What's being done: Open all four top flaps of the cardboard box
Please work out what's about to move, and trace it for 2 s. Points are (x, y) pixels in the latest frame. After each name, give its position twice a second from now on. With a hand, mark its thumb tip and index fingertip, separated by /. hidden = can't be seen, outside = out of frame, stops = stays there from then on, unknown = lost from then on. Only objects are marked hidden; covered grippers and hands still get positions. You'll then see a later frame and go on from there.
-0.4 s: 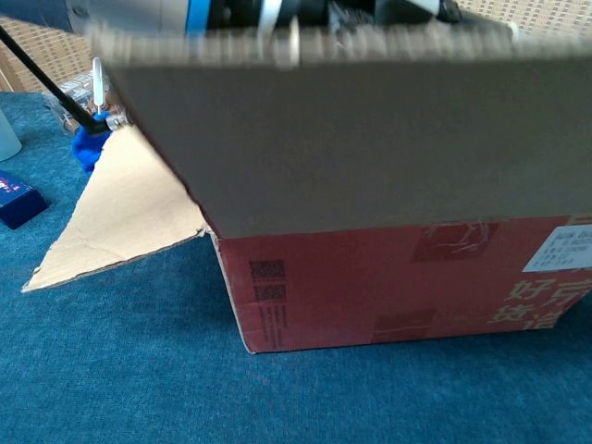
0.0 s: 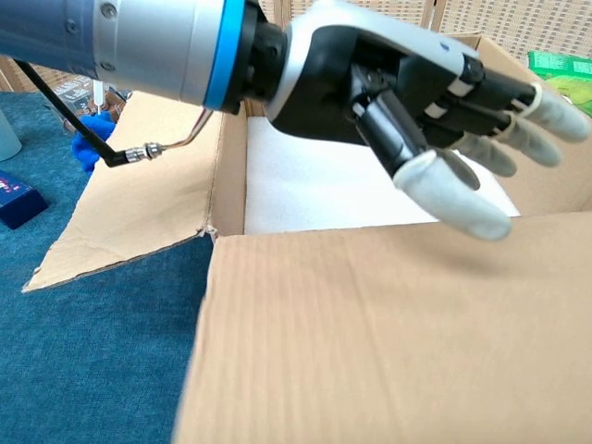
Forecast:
five-fingered robot hand: (505, 229)/(586, 130) (451, 225)/(549, 120) (269, 52)/(356, 0) outside outside

